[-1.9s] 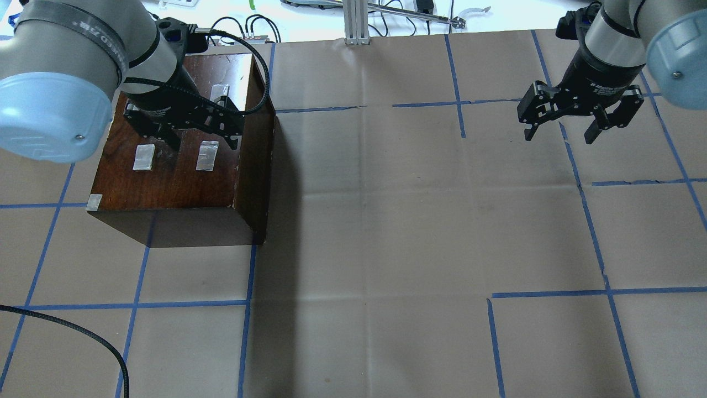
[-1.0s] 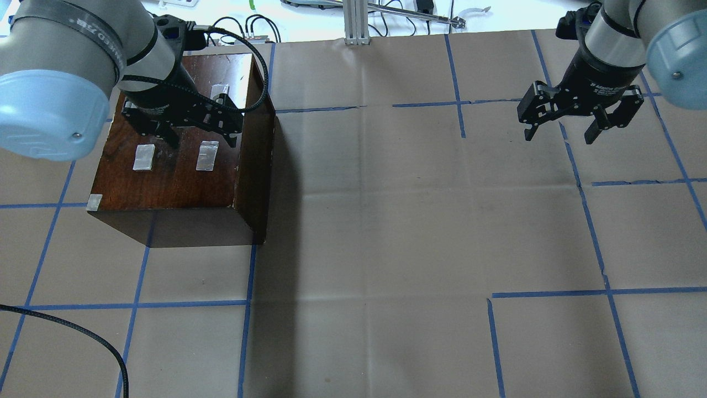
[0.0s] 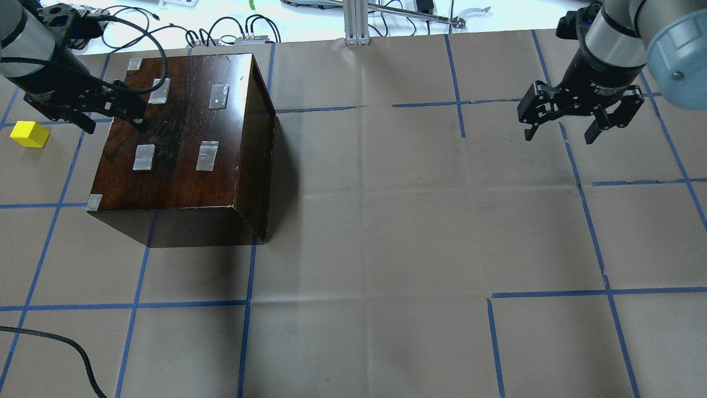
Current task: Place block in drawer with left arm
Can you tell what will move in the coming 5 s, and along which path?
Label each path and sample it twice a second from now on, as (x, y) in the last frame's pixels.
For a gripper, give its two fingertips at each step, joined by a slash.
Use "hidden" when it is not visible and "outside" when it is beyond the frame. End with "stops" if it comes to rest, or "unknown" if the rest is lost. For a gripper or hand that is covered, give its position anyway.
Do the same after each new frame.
wooden drawer: hidden hidden hidden hidden hidden hidden hidden hidden (162, 148) (143, 150) (123, 151)
left gripper: (91, 132)/(144, 130) (46, 139)/(93, 135) (45, 141)/(87, 130) (50, 144)/(88, 129) (66, 150)/(98, 133) (81, 156)/(107, 137) (79, 155)/(106, 137) (78, 155)/(106, 138) (74, 156)/(102, 139) (54, 160)/(82, 145) (34, 165)/(62, 152)

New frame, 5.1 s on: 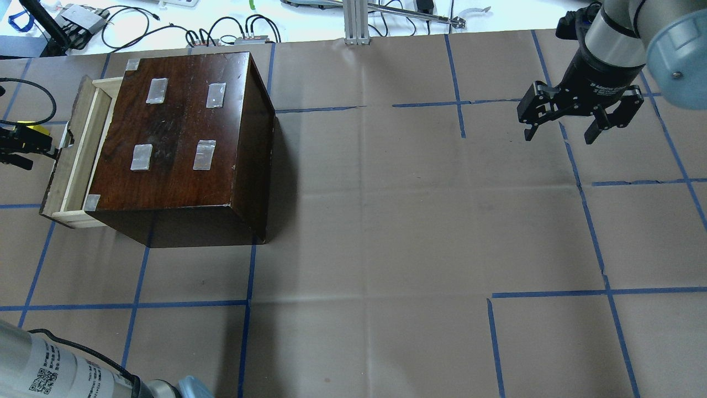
yellow block: (30, 134) (30, 134) (30, 134) (30, 134) (30, 134) (30, 134) (30, 134) (30, 135) (16, 129) hidden hidden
left gripper: (31, 166)/(59, 153) (14, 159)/(41, 144) (2, 155)/(28, 138) outside outside outside (4, 126)/(38, 122) (11, 131)/(43, 130) (2, 128)/(32, 127) outside outside

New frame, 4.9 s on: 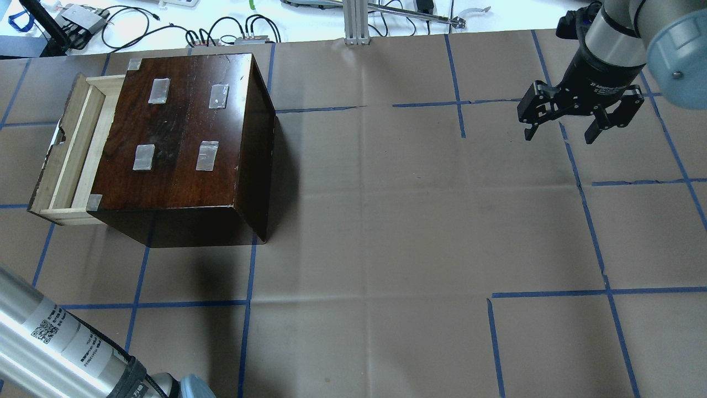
yellow block: hidden hidden hidden (60, 132) (71, 140) (80, 148) (88, 155) (95, 163) stops
left gripper: outside outside outside (35, 127)/(83, 130) (48, 136)/(93, 137) (60, 143)/(102, 144) (61, 149)/(104, 144) (59, 153)/(104, 142) (40, 137)/(90, 125) (45, 125)/(101, 112) (103, 124)/(160, 112)

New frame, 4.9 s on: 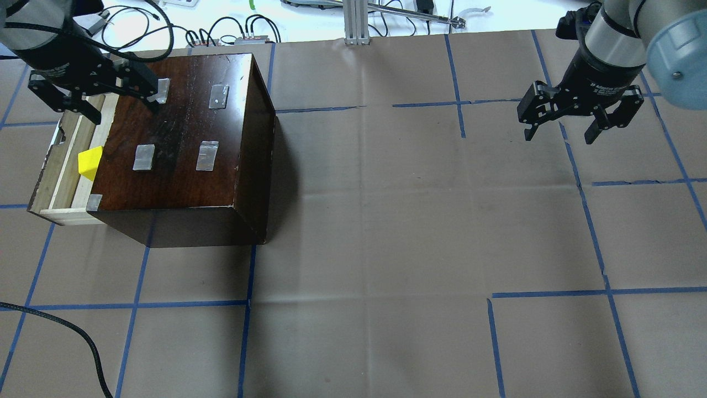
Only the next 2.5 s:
left gripper: (98, 122)/(156, 109) (134, 140)/(192, 133) (162, 158)/(219, 154) stops

